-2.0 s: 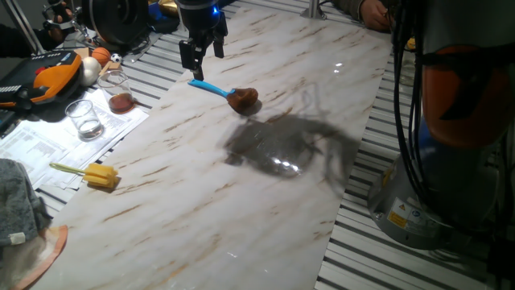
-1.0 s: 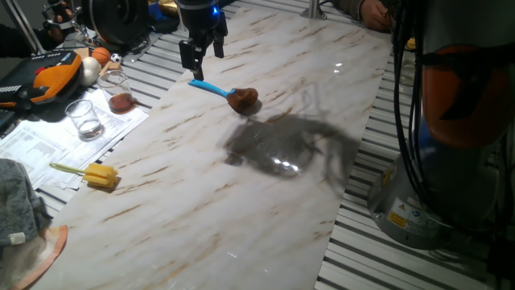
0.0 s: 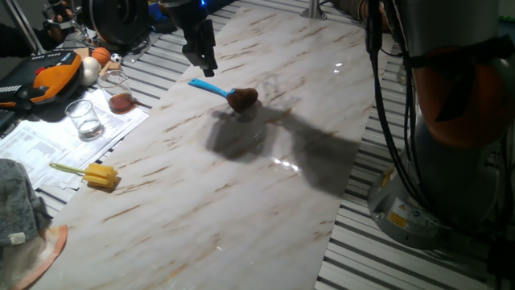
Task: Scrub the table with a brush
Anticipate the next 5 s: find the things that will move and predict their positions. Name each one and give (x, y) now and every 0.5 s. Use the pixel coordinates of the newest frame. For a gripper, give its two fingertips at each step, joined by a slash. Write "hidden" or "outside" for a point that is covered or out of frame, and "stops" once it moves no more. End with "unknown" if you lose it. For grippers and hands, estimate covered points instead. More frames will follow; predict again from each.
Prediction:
gripper: (210, 74)/(213, 68) (212, 71)/(212, 71) (212, 71)/(212, 71) (212, 71)/(212, 71) (212, 71)/(212, 71) (212, 71)/(212, 71) (212, 71)/(212, 71) (212, 71)/(212, 71) (211, 71)/(211, 71) (210, 69)/(210, 69) (203, 58)/(205, 56)

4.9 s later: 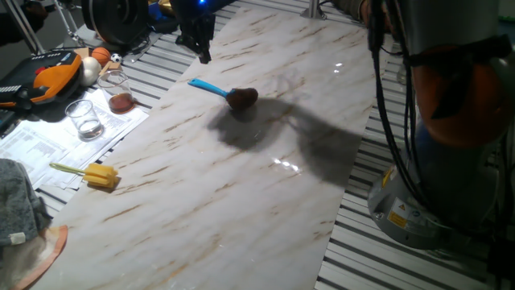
gripper: (204, 60)/(206, 58) (201, 53)/(202, 51) (202, 52)/(202, 52) (200, 54)/(203, 50) (194, 57)/(204, 46) (194, 62)/(204, 53) (196, 68)/(206, 59) (197, 69)/(207, 59) (197, 69)/(207, 59) (198, 71)/(207, 62) (199, 75)/(208, 66)

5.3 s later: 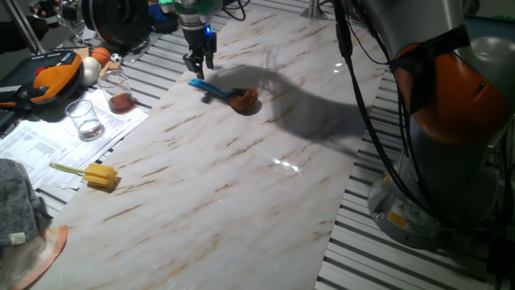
blue-handled scrub brush: (229, 95) (229, 95) (229, 95) (229, 95) (229, 95) (229, 95) (229, 94) (227, 97) (219, 103) (207, 110) (201, 115)
gripper: (200, 78)/(209, 69) (201, 84)/(210, 75) (203, 88)/(212, 79) (205, 91)/(214, 82) (206, 89)/(213, 83) (206, 91)/(212, 85) (206, 86)/(209, 83) (200, 79)/(204, 76) (194, 81)/(199, 78) (185, 86)/(190, 83) (180, 88)/(185, 86)

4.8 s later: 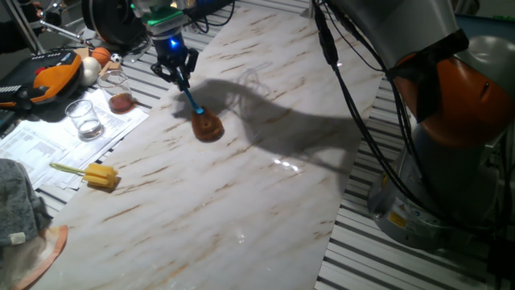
blue-handled scrub brush: (201, 114) (202, 115) (204, 114) (204, 114) (205, 114) (198, 125) (191, 136) (194, 138) (198, 129) (193, 123) (197, 125)
gripper: (181, 88)/(186, 86) (181, 89)/(186, 87) (181, 89)/(186, 86) (181, 89)/(186, 86) (181, 89)/(186, 87) (168, 97)/(174, 94) (162, 106)/(168, 103) (168, 113)/(173, 110) (172, 108)/(177, 105) (168, 100)/(172, 97) (159, 105)/(164, 102)

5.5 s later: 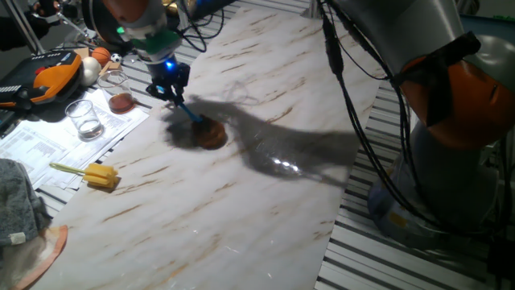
blue-handled scrub brush: (201, 126) (193, 122) (193, 118) (199, 115) (205, 112) (201, 116) (190, 125) (197, 126) (205, 114) (206, 107) (204, 104)
gripper: (175, 103)/(179, 100) (170, 95)/(175, 92) (161, 101)/(166, 98) (174, 102)/(179, 99) (180, 93)/(184, 89) (176, 91)/(180, 87) (164, 97)/(169, 94) (167, 104)/(172, 101) (176, 95)/(180, 92) (177, 86)/(181, 83) (173, 87)/(181, 80)

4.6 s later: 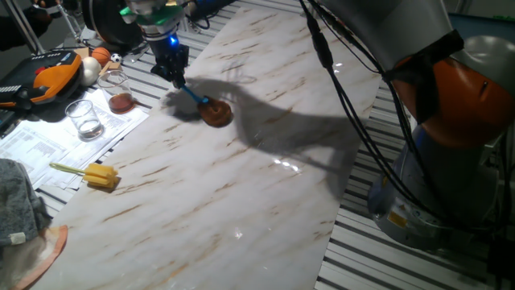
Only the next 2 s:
gripper: (177, 86)/(181, 83) (171, 87)/(180, 79) (166, 75)/(171, 71) (173, 67)/(173, 67) (173, 74)/(173, 74)

